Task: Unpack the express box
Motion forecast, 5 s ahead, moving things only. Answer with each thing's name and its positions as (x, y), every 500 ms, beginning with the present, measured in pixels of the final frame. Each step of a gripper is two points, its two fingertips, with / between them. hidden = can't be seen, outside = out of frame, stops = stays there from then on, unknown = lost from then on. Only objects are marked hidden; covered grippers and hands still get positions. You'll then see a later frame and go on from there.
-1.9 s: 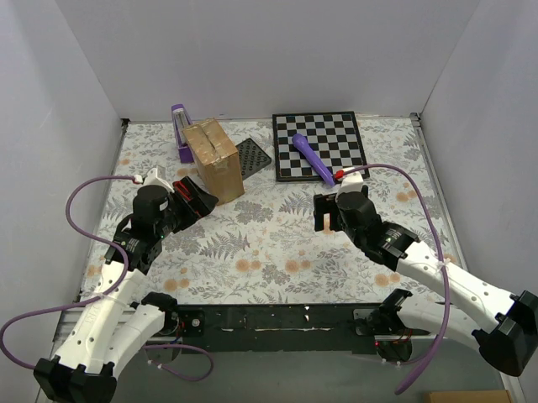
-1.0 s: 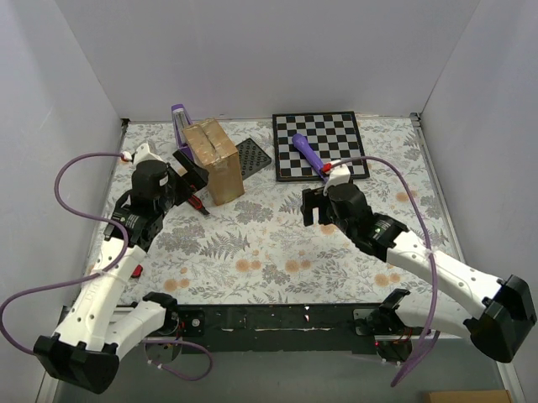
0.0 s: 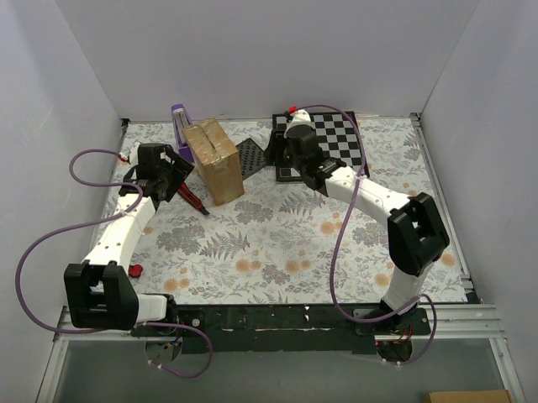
taped cardboard box: (214, 161) (214, 161) (215, 162) (222, 167) (232, 183) (251, 198) (259, 200) stops
robot's left gripper: (176, 186)/(191, 166) (185, 186)/(195, 172) (193, 191)/(203, 177) (199, 197)/(210, 184) (212, 216)/(225, 203) (229, 229)/(245, 219) (236, 235)/(253, 224) (231, 221)/(251, 207) (173, 210)/(192, 184) (182, 213)/(198, 191) (177, 202)/(191, 183)
robot's right gripper: (265, 152)/(279, 152) (248, 150)/(261, 150) (235, 158)/(245, 157) (242, 170)/(252, 169) (255, 183)/(265, 181) (275, 202)/(287, 199) (285, 202)/(300, 199) (305, 198)/(325, 197) (329, 198)/(354, 199) (327, 215)/(348, 215) (326, 215)/(347, 215)

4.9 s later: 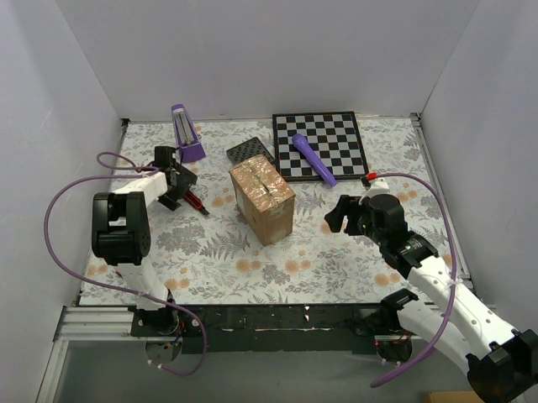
red and black utility knife: (190, 196) (190, 196) (191, 201) (194, 206) (194, 206) (194, 206) (203, 211) stops
robot's left gripper: (178, 204)/(192, 184) (168, 201)/(183, 183) (175, 199)/(183, 193) (176, 212)/(191, 197) (165, 187)/(166, 186) (170, 194)/(171, 193) (177, 216)/(178, 215) (187, 215)/(198, 206) (201, 205)/(225, 197) (197, 205)/(221, 202) (201, 208)/(217, 207)
robot's right gripper: (326, 215)/(348, 215) (326, 215)/(347, 215) (325, 215)/(347, 215) (326, 216)/(347, 216) (328, 220)/(348, 219) (329, 224)/(349, 224) (328, 225)/(348, 225) (327, 230)/(345, 229) stops

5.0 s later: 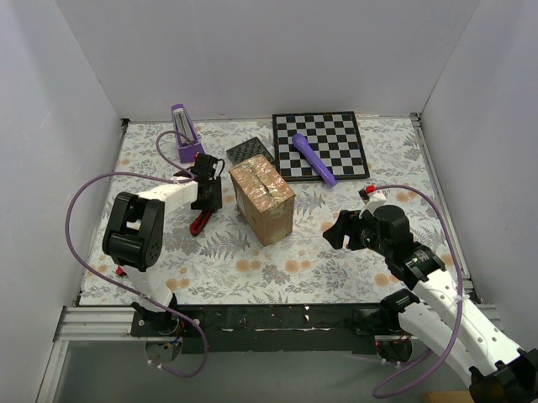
red and black utility knife: (206, 213) (208, 214) (208, 212) (211, 191) (219, 173) (245, 167) (247, 165) (249, 168) (253, 173) (262, 184) (268, 193)
robot's left gripper: (203, 208)/(215, 207) (203, 211)/(217, 208) (197, 212)/(205, 210) (180, 172)/(188, 166) (217, 164)/(223, 158) (241, 159)/(247, 153) (244, 156)/(250, 149) (245, 157)/(251, 151) (234, 165)/(251, 147) (242, 171)/(254, 170) (253, 182)/(261, 189)
robot's right gripper: (324, 233)/(344, 230) (325, 233)/(344, 230) (324, 233)/(347, 230) (319, 210)/(339, 200) (287, 210)/(302, 192) (251, 195)/(271, 180) (242, 181)/(260, 172) (246, 177)/(251, 174) (256, 177)/(259, 175) (267, 193)/(269, 191) (274, 205)/(275, 204)

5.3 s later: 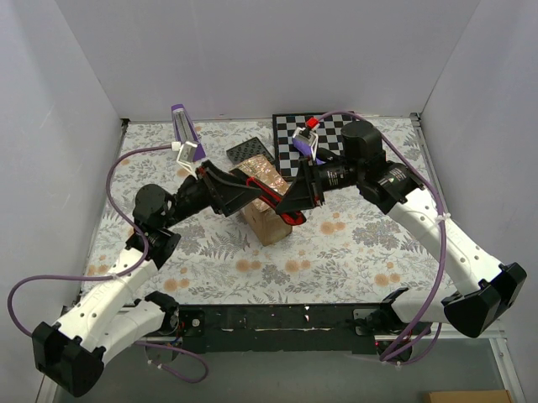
red and black utility knife: (271, 197) (272, 198) (263, 191) (250, 181) (250, 180) (250, 179) (260, 170) (282, 169) (290, 188) (286, 199) (283, 198)
robot's left gripper: (258, 182)/(262, 189) (264, 187)/(265, 188) (254, 184)/(255, 185) (233, 171)/(233, 172) (230, 169)/(230, 169) (234, 172)/(233, 172) (236, 174)/(235, 171) (211, 172)/(220, 166) (269, 144)/(278, 163) (278, 189)/(278, 203) (277, 200)/(277, 204)
robot's right gripper: (275, 208)/(276, 206) (277, 211)/(277, 210) (276, 206)/(282, 195) (280, 195)/(287, 189) (262, 185)/(266, 179) (251, 175)/(254, 173) (256, 175)/(258, 174) (293, 150)/(297, 148) (295, 192)/(297, 189) (292, 194)/(293, 190) (285, 195)/(286, 192)

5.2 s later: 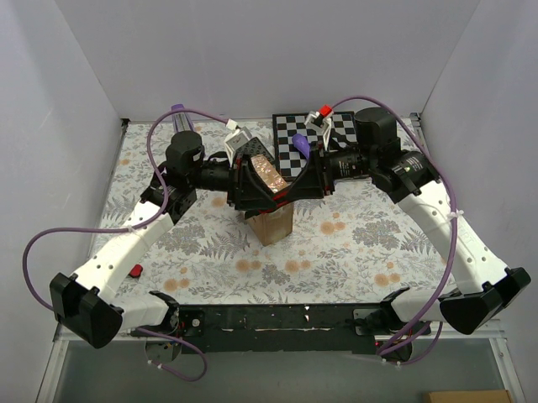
red and black utility knife: (282, 197) (281, 198) (281, 198) (280, 199) (283, 197) (290, 192) (299, 183) (291, 173) (280, 166) (277, 165) (275, 165)
robot's left gripper: (278, 199)/(277, 206) (281, 204)/(280, 207) (282, 198)/(282, 201) (282, 200)/(282, 203) (282, 202)/(282, 205) (281, 190)/(283, 205) (238, 149)/(262, 151) (211, 164)/(238, 152) (214, 160)/(239, 151) (226, 168)/(242, 164) (234, 167)/(241, 166)
robot's right gripper: (284, 195)/(285, 192) (282, 194)/(284, 187) (283, 197)/(287, 184) (281, 184)/(282, 179) (279, 190)/(280, 187) (280, 192)/(282, 190) (303, 175)/(307, 172) (277, 169)/(283, 165) (274, 157)/(281, 154) (271, 157)/(277, 154) (269, 158)/(276, 155)

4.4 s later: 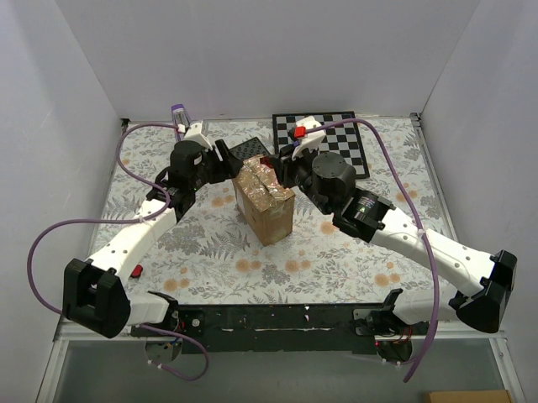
taped cardboard box: (262, 200) (265, 200) (269, 199) (272, 198) stops
red and black utility knife: (277, 165) (276, 165) (273, 168) (270, 170) (269, 171) (267, 170) (268, 172) (269, 174) (271, 177) (277, 180) (282, 182)
robot's left gripper: (226, 165)/(241, 162) (233, 167)/(241, 165) (239, 167)/(242, 167) (240, 168)/(243, 168) (242, 169)/(244, 169) stops
robot's right gripper: (271, 157)/(278, 154) (269, 158)/(276, 155) (265, 161)/(272, 158) (263, 162)/(269, 158) (260, 165)/(266, 161) (259, 165)/(265, 161) (258, 167)/(263, 162) (258, 170)/(263, 165) (263, 173)/(269, 168) (270, 177)/(276, 172) (277, 180)/(282, 176)

